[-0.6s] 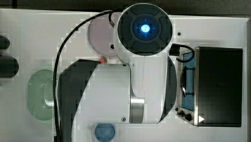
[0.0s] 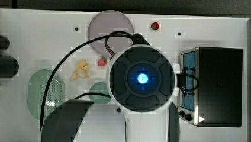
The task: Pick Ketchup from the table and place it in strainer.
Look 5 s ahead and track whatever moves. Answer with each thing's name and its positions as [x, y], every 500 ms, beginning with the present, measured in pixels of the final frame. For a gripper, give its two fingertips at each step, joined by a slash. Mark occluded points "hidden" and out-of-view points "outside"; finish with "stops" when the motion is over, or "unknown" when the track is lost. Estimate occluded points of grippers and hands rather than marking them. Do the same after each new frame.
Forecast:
red ketchup bottle: hidden hidden hidden hidden [123, 83] [124, 82] [123, 81] [117, 77] [93, 69] [58, 89] [40, 93]
gripper: [141, 87]/[122, 65] [139, 87]/[121, 74] [138, 88]/[119, 86] [136, 83]/[118, 84] [134, 86]/[118, 89] [133, 85]/[121, 87] [132, 84]/[120, 87] [134, 85]/[120, 87] [97, 74]/[81, 77] [60, 96]/[44, 98] [41, 103]/[26, 102]

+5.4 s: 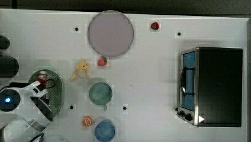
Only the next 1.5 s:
red ketchup bottle: [42, 94] [46, 97] [47, 98] hidden
gripper: [44, 102]/[27, 101] [53, 97]/[35, 93] [56, 96]/[34, 83] [105, 83]/[84, 64]

